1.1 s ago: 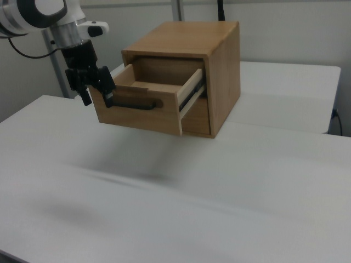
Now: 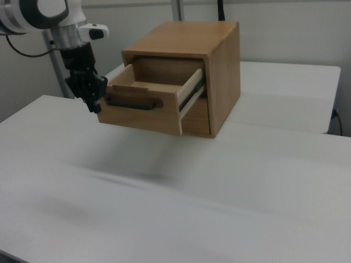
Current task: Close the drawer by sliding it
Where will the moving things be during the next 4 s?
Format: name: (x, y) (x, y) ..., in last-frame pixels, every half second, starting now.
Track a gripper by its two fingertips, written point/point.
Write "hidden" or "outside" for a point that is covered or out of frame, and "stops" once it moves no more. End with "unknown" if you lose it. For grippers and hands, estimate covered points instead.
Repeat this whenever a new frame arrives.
wooden drawer with black handle: (147, 97) (150, 93) (153, 90) (159, 84) (166, 78) stops
gripper: (99, 112)/(94, 111) (112, 112)/(110, 112) (134, 104)/(132, 104) (151, 91)/(149, 90) (158, 87)/(157, 87) (162, 82)/(160, 82) (156, 94)/(154, 93) (126, 107)/(109, 101) unknown

